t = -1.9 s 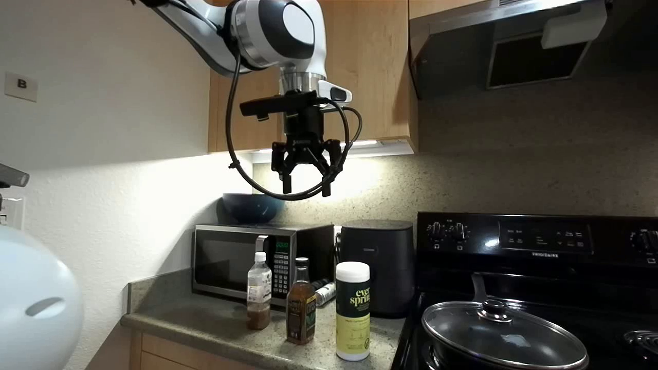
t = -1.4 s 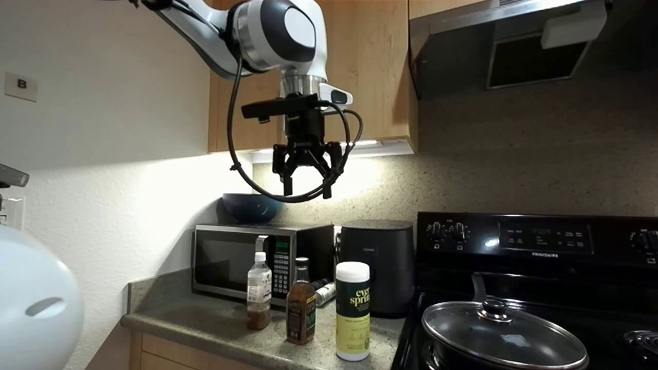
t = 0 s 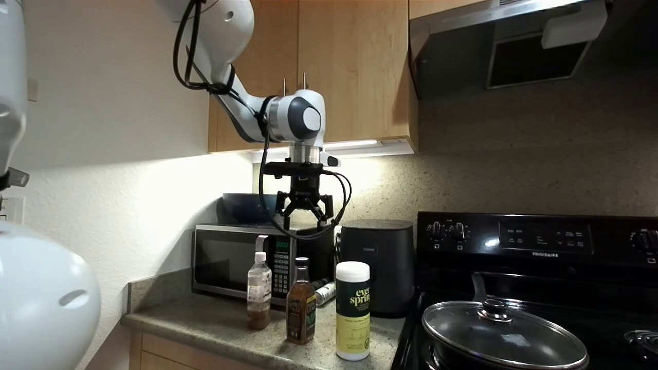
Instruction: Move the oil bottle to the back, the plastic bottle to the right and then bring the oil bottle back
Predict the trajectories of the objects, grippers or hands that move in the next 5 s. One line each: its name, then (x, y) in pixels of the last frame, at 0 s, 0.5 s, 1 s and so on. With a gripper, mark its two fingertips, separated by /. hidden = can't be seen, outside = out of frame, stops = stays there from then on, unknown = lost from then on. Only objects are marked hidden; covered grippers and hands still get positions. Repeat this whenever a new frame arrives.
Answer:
gripper: (319, 236)/(288, 232) (319, 252)/(290, 247) (322, 266)/(295, 260) (315, 266)/(289, 260) (307, 269)/(288, 265) (304, 273)/(292, 270) (308, 272)/(290, 268) (312, 271)/(287, 265) (313, 270)/(288, 264) (311, 273)/(292, 268) (308, 274)/(296, 271)

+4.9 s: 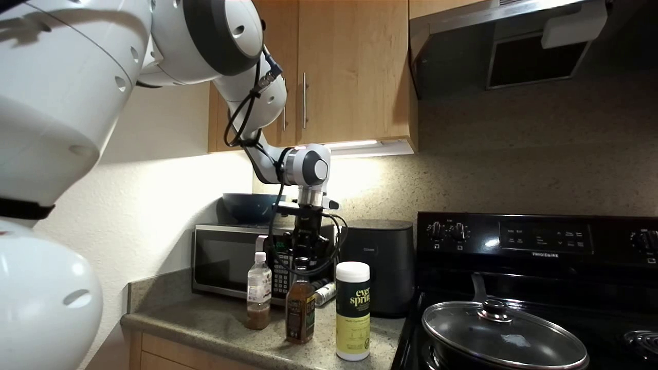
glass oil bottle with dark label: (301, 304) (301, 304) (301, 304) (301, 304) (301, 304) (301, 304) (301, 304) (306, 301) (316, 292) (320, 288) (319, 294)
gripper: (308, 274)/(296, 271) (314, 272)/(296, 268) (318, 269)/(293, 264) (317, 270)/(292, 264) (317, 272)/(291, 266) (312, 275)/(291, 270) (306, 277)/(294, 274) (307, 276)/(295, 274) (321, 266)/(309, 264) (323, 265)/(312, 264) (323, 271)/(311, 269)

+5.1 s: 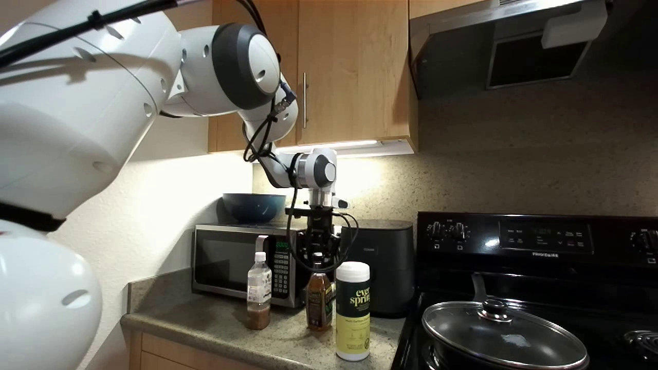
gripper: (323, 271)/(311, 269) (326, 265)/(315, 264) (329, 264)/(318, 262) (334, 262)/(318, 260) (339, 250)/(316, 247) (339, 237)/(316, 234) (344, 230)/(322, 227) (342, 232)/(322, 227) (339, 234)/(319, 229) (307, 246)/(285, 242) (283, 253)/(259, 252)

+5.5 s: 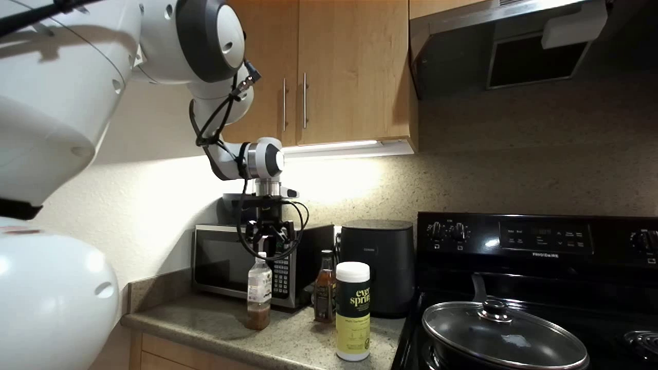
clear plastic bottle with white cap: (259, 293) (258, 293) (260, 293) (264, 294) (270, 294) (294, 290) (305, 291) (313, 295) (307, 295) (302, 296) (302, 298)
gripper: (283, 257)/(258, 257) (279, 259)/(253, 259) (274, 259)/(250, 259) (271, 262)/(260, 262) (276, 263)/(266, 263) (299, 258)/(289, 259) (308, 254)/(298, 256) (315, 263)/(305, 263) (310, 267)/(301, 265) stops

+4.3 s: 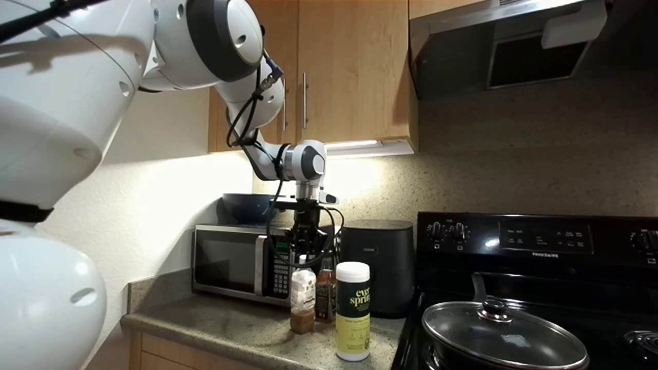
gripper: (308, 268)/(298, 266) (306, 266)/(297, 264) (307, 266)/(298, 265) (311, 271)/(301, 270) (314, 271)/(305, 270) (316, 270)/(307, 269) (321, 269)/(305, 267) (325, 260)/(301, 258) (322, 247)/(297, 246) (325, 245)/(300, 245) (325, 251)/(301, 247)

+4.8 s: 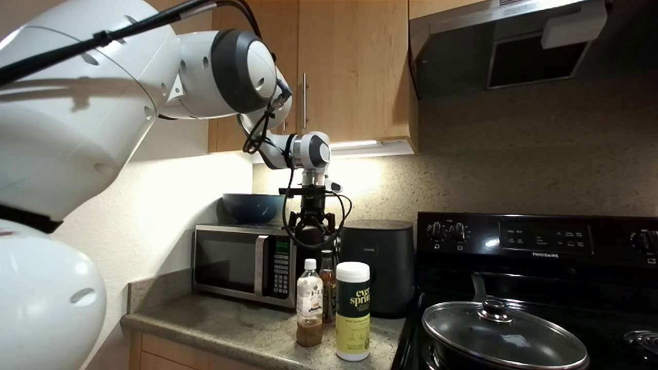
gripper: (323, 248)/(299, 246) (330, 251)/(307, 246) (330, 251)/(307, 246) (332, 253)/(309, 249) (333, 255)/(312, 251) (334, 257)/(313, 253) (335, 259)/(312, 254) (335, 262)/(313, 258) (329, 263)/(318, 261) (323, 262)/(323, 262) (328, 263)/(317, 261)

